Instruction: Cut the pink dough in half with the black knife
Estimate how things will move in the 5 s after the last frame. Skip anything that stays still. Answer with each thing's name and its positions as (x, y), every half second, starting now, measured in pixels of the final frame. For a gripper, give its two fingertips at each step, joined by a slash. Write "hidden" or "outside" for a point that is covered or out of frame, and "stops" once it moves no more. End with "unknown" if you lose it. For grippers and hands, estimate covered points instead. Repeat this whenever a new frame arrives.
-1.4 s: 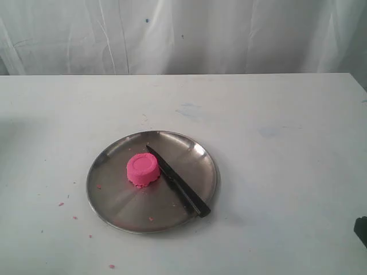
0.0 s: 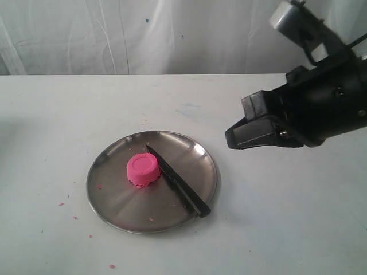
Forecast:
black knife: (179, 182) (179, 182) (179, 182) (179, 182) (179, 182) (178, 182) (178, 183) (173, 183) (190, 146) (176, 140) (163, 162)
pink dough: (143, 170) (143, 170) (143, 170) (143, 170) (143, 170) (143, 170) (143, 170) (137, 174) stops
robot's right gripper: (231, 140)/(231, 140) (225, 150)/(230, 150) (193, 160)/(204, 163) (182, 181)/(194, 181) (178, 188)/(189, 187) (178, 192)/(190, 192) (174, 197)/(185, 199) (177, 199)/(183, 201) (186, 183)/(192, 184) (202, 155)/(208, 147) (179, 182)/(186, 173)

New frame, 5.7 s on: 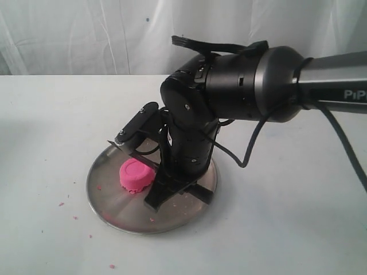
black knife: (161, 170) (161, 177) stops
robot's left gripper: outside outside (35, 142)/(37, 141) (69, 143)/(71, 143) (90, 144)/(97, 143) (108, 144)/(114, 143) (108, 152)/(114, 151) (114, 147)/(116, 147) (116, 146)/(118, 146) (118, 153)/(119, 153) (119, 157)/(121, 157)
robot's right gripper: (178, 190)/(185, 182) (179, 197)/(185, 189) (175, 193)/(181, 184) (180, 198)/(185, 190) (179, 195)/(184, 187) (179, 194)/(183, 186) (180, 196)/(185, 188) stops

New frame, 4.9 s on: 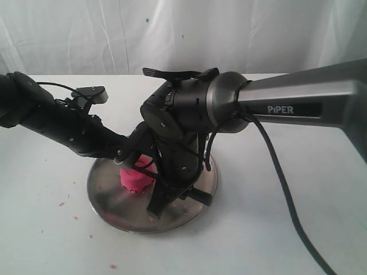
black knife: (161, 178) (161, 180) (162, 184) (163, 189) (166, 195) (171, 187) (178, 180) (172, 169) (177, 159) (178, 166) (176, 172)
pink dough: (138, 174) (138, 174) (138, 175) (137, 178) (136, 183) (140, 181) (142, 176) stops
robot's left gripper: (119, 157)/(121, 157) (120, 159)/(121, 159) (120, 164)/(121, 164) (119, 166)/(121, 166) (116, 149)/(118, 149) (116, 149)/(118, 149) (116, 149)/(118, 149) (85, 101)/(87, 101) (53, 111)/(55, 110) (38, 103)/(40, 103) (24, 86)/(26, 86)
robot's right gripper: (181, 197)/(186, 188) (181, 197)/(186, 188) (182, 203)/(187, 194) (183, 207)/(188, 198) (186, 213)/(190, 204) (194, 205)/(198, 197) (196, 198)/(201, 190) (179, 162)/(187, 157) (171, 177)/(179, 179) (173, 185)/(180, 187) (166, 189)/(184, 194)

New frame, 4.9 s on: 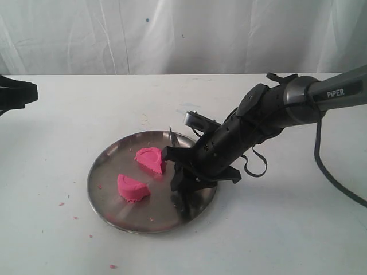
black knife: (179, 170) (164, 177) stops
robot's left gripper: (29, 91)/(31, 91) (12, 85)/(14, 85) outside outside outside outside outside outside outside outside outside
robot's right gripper: (170, 190)/(182, 194) (171, 161)/(189, 164) (231, 128)/(231, 128) (296, 108)/(296, 108) (325, 94)/(325, 94) (356, 159)/(356, 159) (344, 221)/(344, 221) stops

